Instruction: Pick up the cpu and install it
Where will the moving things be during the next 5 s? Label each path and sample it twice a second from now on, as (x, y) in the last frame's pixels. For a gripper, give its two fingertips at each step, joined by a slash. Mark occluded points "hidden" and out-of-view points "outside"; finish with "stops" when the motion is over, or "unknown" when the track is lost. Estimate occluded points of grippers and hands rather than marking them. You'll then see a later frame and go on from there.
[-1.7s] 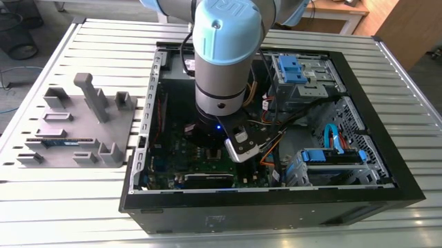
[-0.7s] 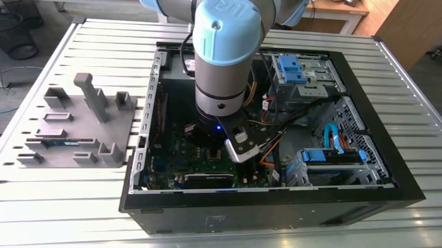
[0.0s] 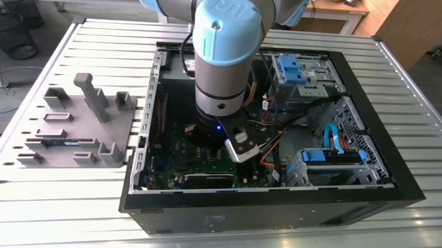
gripper: (217, 157)/(217, 157) (218, 155)/(217, 155) (218, 153)/(217, 153) (218, 151)/(218, 151) (218, 150)/(218, 150) (218, 150)/(218, 150) stops

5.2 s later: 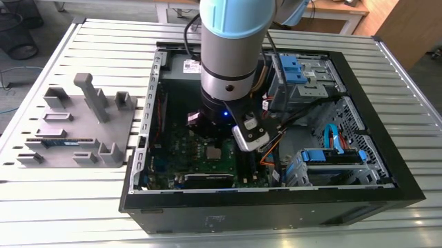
gripper: (222, 148)/(222, 148) (223, 148)/(223, 148) (225, 148)/(225, 148) (228, 148)/(227, 148) (230, 147)/(230, 147) (231, 146)/(231, 146) (233, 143)/(233, 143) (234, 140)/(234, 140) (235, 137)/(235, 137) stops

